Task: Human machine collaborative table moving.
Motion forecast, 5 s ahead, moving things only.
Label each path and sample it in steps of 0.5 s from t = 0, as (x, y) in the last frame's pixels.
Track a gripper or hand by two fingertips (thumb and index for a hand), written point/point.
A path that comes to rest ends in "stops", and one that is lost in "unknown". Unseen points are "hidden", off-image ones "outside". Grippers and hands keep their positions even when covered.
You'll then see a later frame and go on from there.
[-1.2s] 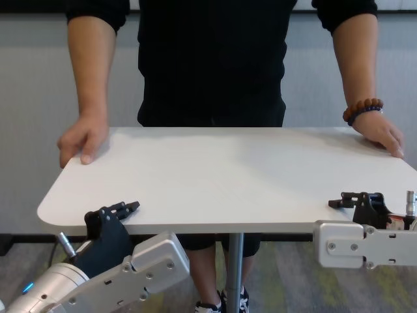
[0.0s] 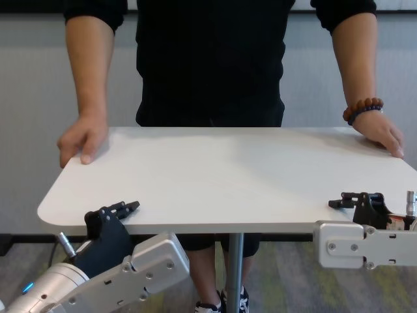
white table with metal leg: (233, 179) (231, 179) (227, 178) (224, 177) (223, 177) (225, 177) stops
left gripper: (139, 203)/(143, 230) (136, 192)/(153, 240) (130, 184)/(153, 240) (119, 184)/(145, 244) (100, 185)/(132, 242) (87, 172)/(133, 221) (80, 151)/(130, 194) (77, 122)/(132, 160) (76, 118)/(132, 156) (75, 121)/(131, 160) (74, 123)/(130, 164)
right gripper: (329, 203)/(327, 230) (327, 203)/(323, 240) (330, 204)/(322, 252) (326, 208)/(319, 264) (321, 197)/(312, 257) (327, 158)/(302, 217) (329, 135)/(293, 189) (330, 111)/(290, 164) (324, 108)/(285, 162) (317, 110)/(279, 165) (309, 113)/(273, 169)
hand on the left: (85, 161)/(63, 166) (82, 163)/(59, 168) (76, 163)/(54, 168) (72, 163)/(50, 169) (72, 163)/(50, 169) (74, 163)/(53, 169) (79, 163)/(56, 168) stops
hand on the right: (399, 156)/(403, 149) (396, 155)/(400, 149) (389, 153)/(393, 146) (384, 152)/(388, 145) stops

